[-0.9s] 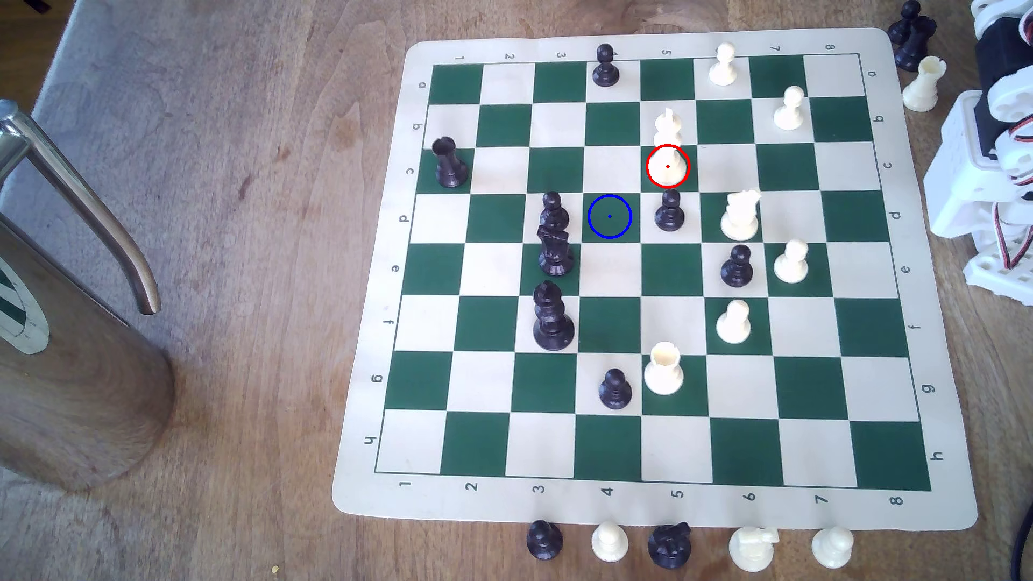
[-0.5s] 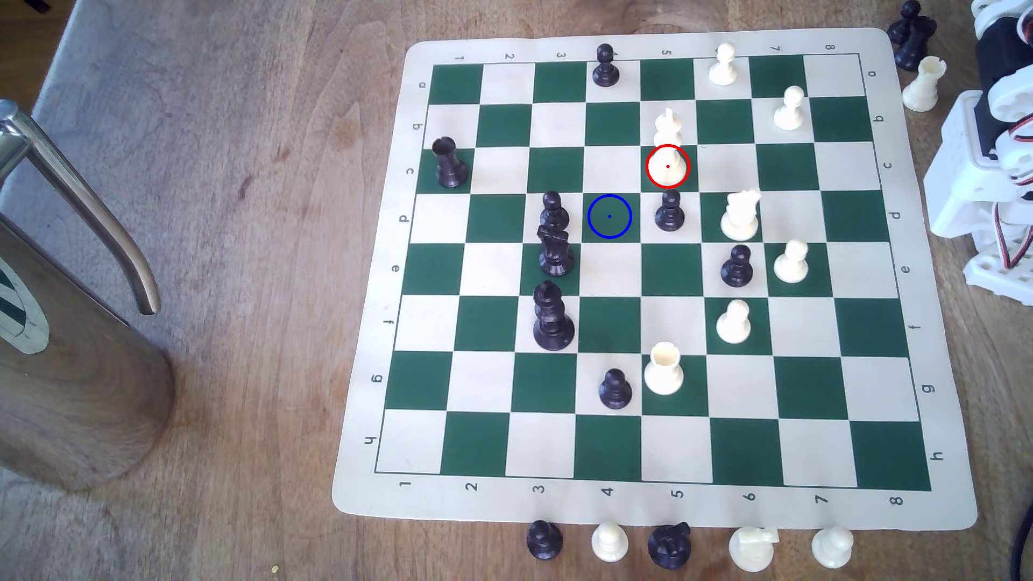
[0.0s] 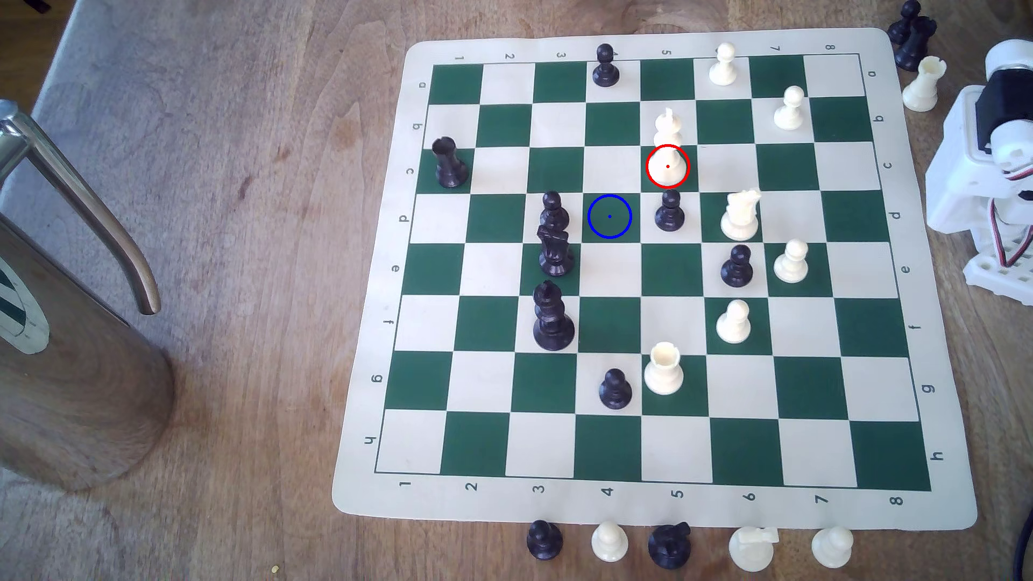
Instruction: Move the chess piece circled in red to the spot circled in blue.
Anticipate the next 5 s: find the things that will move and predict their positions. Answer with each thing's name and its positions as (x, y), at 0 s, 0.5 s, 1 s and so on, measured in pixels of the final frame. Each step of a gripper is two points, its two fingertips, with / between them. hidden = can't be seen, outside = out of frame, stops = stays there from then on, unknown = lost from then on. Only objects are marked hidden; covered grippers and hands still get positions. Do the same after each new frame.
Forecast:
white chess king: (668, 149) (668, 149) (668, 149) (668, 149) (668, 149) (668, 149) (667, 149) (673, 134) (647, 143) (612, 158) (609, 174)
gripper: outside outside (714, 61)/(718, 54) (675, 104)/(692, 82) (651, 124)/(668, 103) (648, 136)/(663, 117) (655, 152)/(663, 141) (670, 150)/(675, 143) (653, 110)/(658, 101) (620, 176)/(624, 167) (625, 193)/(629, 184)

